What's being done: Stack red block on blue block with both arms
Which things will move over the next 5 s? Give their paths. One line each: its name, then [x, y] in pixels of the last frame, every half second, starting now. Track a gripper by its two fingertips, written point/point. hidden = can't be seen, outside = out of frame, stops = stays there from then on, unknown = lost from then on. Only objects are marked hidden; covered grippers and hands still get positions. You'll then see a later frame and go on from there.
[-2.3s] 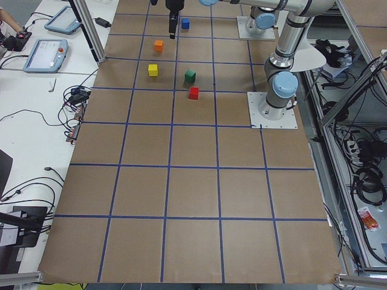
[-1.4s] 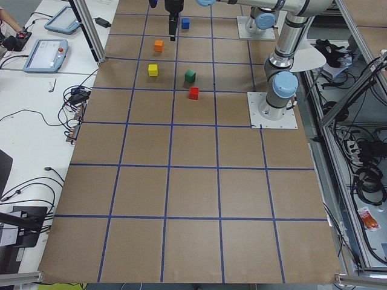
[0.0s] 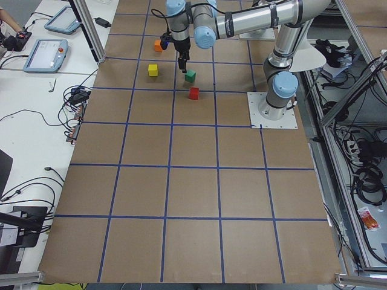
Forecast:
red block: [194, 93] [194, 93] [192, 91] [189, 87] [186, 84] [181, 64] [179, 57] stops
robot's left gripper: [186, 76]/[189, 64] [189, 90]/[192, 79] [192, 99]/[195, 88] [193, 99]/[195, 92] [186, 90]/[188, 83] [181, 68]/[181, 61] [180, 60]/[181, 54] [182, 62]/[182, 57] [178, 61]/[180, 51] [172, 53]/[174, 42] [174, 45]/[178, 34]
robot's right gripper: outside outside outside outside outside outside outside outside outside outside [181, 8]/[182, 1]

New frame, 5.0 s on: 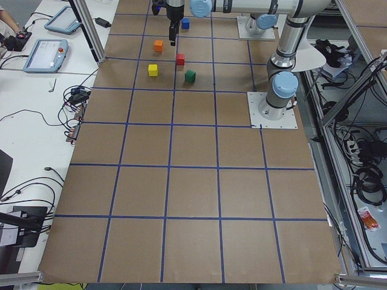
red block: [180, 59] [180, 59] [180, 59] [180, 59] [180, 59] [180, 58] [180, 54] [179, 50] [178, 39] hidden hidden
robot's right gripper: [180, 10]/[181, 3] [175, 33]/[176, 24] [177, 45]/[177, 36] [179, 53]/[179, 45] [180, 59]/[179, 51] [180, 62]/[180, 54] [179, 62]/[178, 56] [178, 57]/[178, 53] [175, 40]/[176, 36] [175, 18]/[176, 14] [179, 9]/[179, 5]

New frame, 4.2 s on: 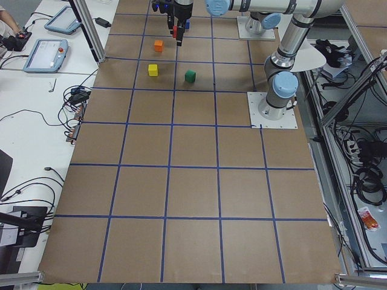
red block: [177, 32] hidden hidden hidden hidden hidden hidden [185, 18] stops
robot's right gripper: [174, 30]/[175, 26] [177, 10]/[178, 6] [180, 12]/[180, 8] [185, 12]/[185, 9] [187, 15]/[186, 12] [184, 19]/[182, 15] [184, 19]/[183, 15] [185, 20]/[183, 15] [185, 20]/[183, 15] [185, 19]/[183, 11] [184, 8]/[182, 1]

